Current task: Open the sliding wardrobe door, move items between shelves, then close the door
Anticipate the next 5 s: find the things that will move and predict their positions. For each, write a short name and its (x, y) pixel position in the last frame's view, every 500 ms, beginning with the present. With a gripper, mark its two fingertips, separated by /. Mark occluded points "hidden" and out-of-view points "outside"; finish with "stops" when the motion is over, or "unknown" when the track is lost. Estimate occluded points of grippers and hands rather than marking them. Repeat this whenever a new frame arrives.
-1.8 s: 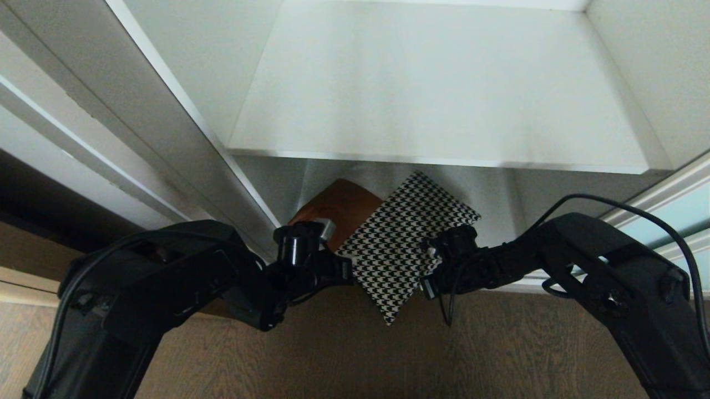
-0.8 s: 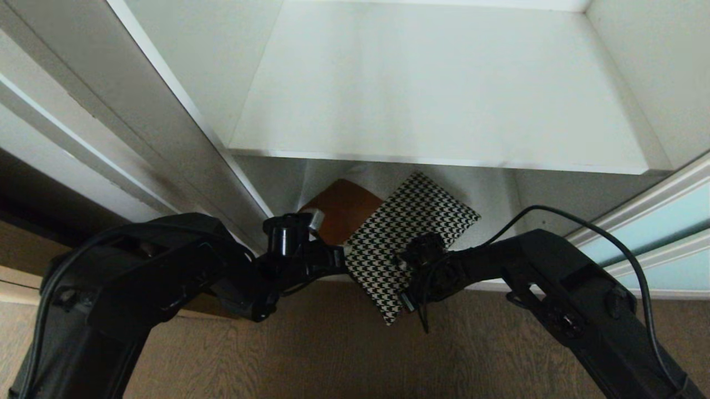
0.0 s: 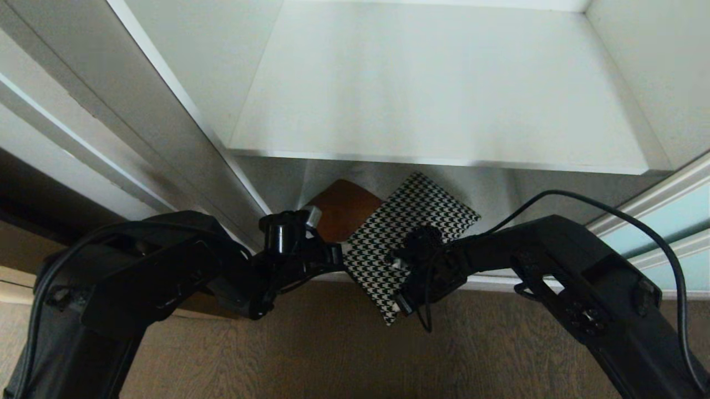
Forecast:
robot's left gripper: (345, 245)/(346, 245) (341, 239)/(342, 239) (340, 238)/(340, 238) (339, 239)/(339, 239) (339, 244)/(340, 244) (342, 262)/(343, 262) (361, 291)/(361, 291) (353, 302)/(354, 302) (358, 295)/(358, 295) (365, 293)/(365, 293) (377, 280)/(378, 280)
robot's right gripper: (402, 309)/(403, 309) (392, 311)/(393, 311) (397, 311)/(397, 311) (401, 313)/(401, 312) (409, 309)/(409, 309) (445, 307)/(446, 306) (472, 267)/(473, 267) (482, 261)/(483, 261) stops

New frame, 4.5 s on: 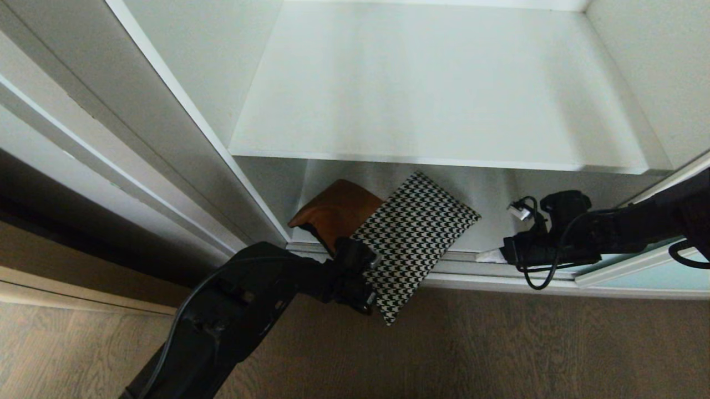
robot's left gripper: (364, 293)/(364, 293) (376, 280)/(377, 280) (395, 275)/(396, 275) (407, 270)/(407, 271) (392, 285)/(392, 285) (390, 292)/(391, 292) (406, 285)/(406, 285) (420, 283)/(421, 283) (408, 241)/(408, 241) (362, 263)/(362, 263) (351, 278)/(351, 278)
robot's right gripper: (483, 261)/(483, 261) (484, 260)/(484, 260) (489, 255)/(489, 255) (498, 247)/(498, 247) (495, 252)/(495, 252) (494, 254)/(494, 254) (495, 251)/(495, 251) (507, 239)/(507, 239) (490, 255)/(490, 255) (468, 281)/(468, 281) (450, 297)/(450, 297)

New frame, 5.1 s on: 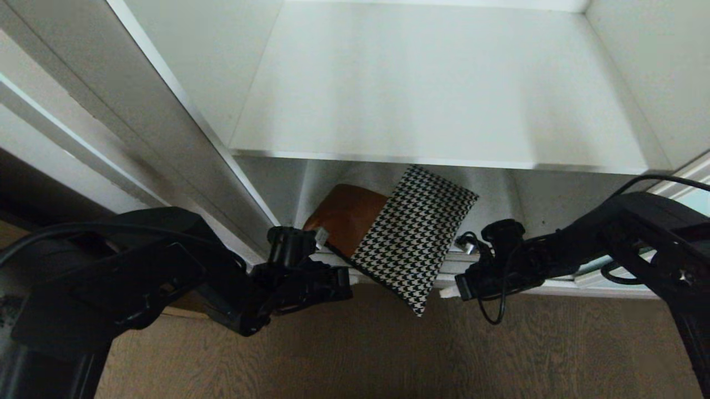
brown and houndstooth cushion: (390, 221) (390, 221) (390, 221) (390, 221) (386, 215) (382, 208) stops
robot's left gripper: (353, 279)/(354, 279) (352, 273)/(352, 273) (351, 272)/(352, 272) (351, 274)/(351, 274) (352, 277)/(353, 277) (354, 279)/(355, 279) (354, 281)/(355, 281) (350, 286)/(351, 286) (343, 283)/(344, 284) (339, 275)/(340, 275) (345, 247)/(346, 247)
robot's right gripper: (446, 298)/(447, 298) (435, 308)/(436, 308) (424, 308)/(424, 307) (423, 305)/(423, 305) (430, 285)/(431, 285) (442, 264)/(443, 263) (451, 249)/(452, 248) (453, 264)/(453, 264) (450, 263)/(451, 263) (457, 257)/(458, 256) (459, 252)/(459, 252)

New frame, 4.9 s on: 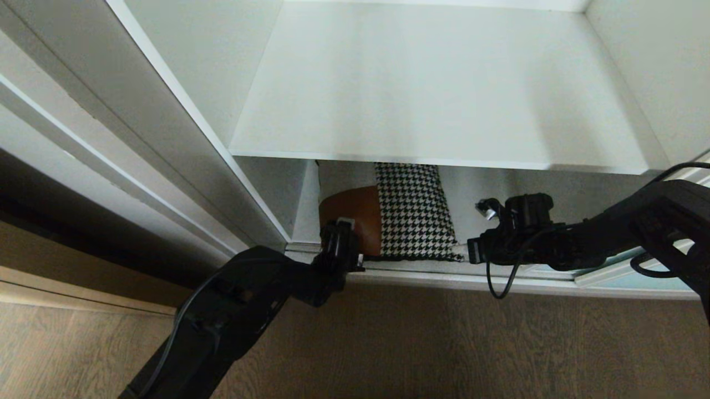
robot's left gripper: (346, 249)/(346, 249) (346, 248)/(347, 248) (347, 244)/(347, 244) (346, 245)/(346, 245) (346, 246)/(347, 246) (346, 245)/(347, 245) (346, 242)/(347, 242) (346, 251)/(347, 251) (352, 249)/(353, 250) (341, 244)/(342, 244) (292, 237)/(293, 237)
robot's right gripper: (458, 252)/(459, 252) (459, 253)/(460, 253) (458, 256)/(459, 256) (458, 256)/(458, 256) (458, 256)/(458, 256) (457, 256)/(458, 256) (457, 257)/(458, 257) (455, 262)/(455, 262) (462, 284)/(462, 284) (480, 310)/(481, 309) (529, 348)/(530, 347)

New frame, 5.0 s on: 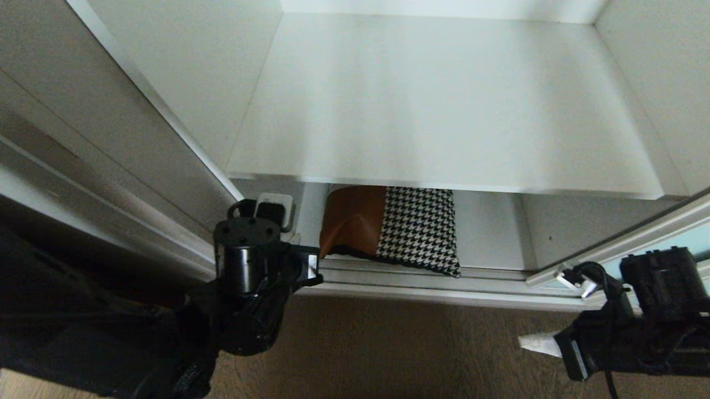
robot's left gripper: (292, 237)/(293, 237) (213, 235)/(215, 235) (96, 231)/(97, 231) outside outside outside outside outside outside outside outside
robot's right gripper: (529, 348)/(530, 347) (594, 396)/(595, 396) outside outside outside outside outside stops

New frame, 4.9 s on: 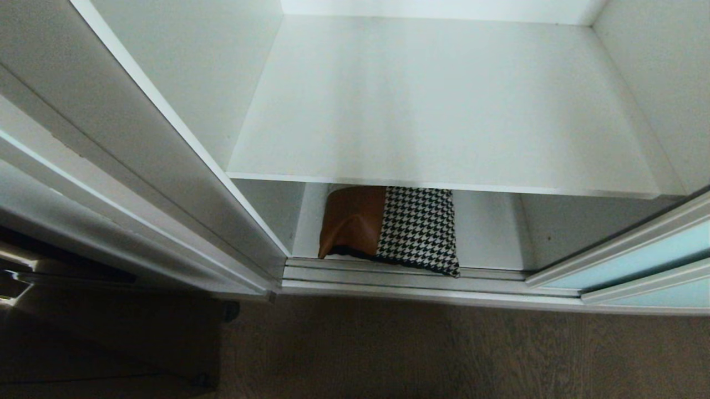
brown and houndstooth cushion: (389, 216) (389, 216) (389, 216) (389, 216) (389, 216) (389, 216) (389, 216) (389, 216) (389, 208) (389, 193) (388, 178)

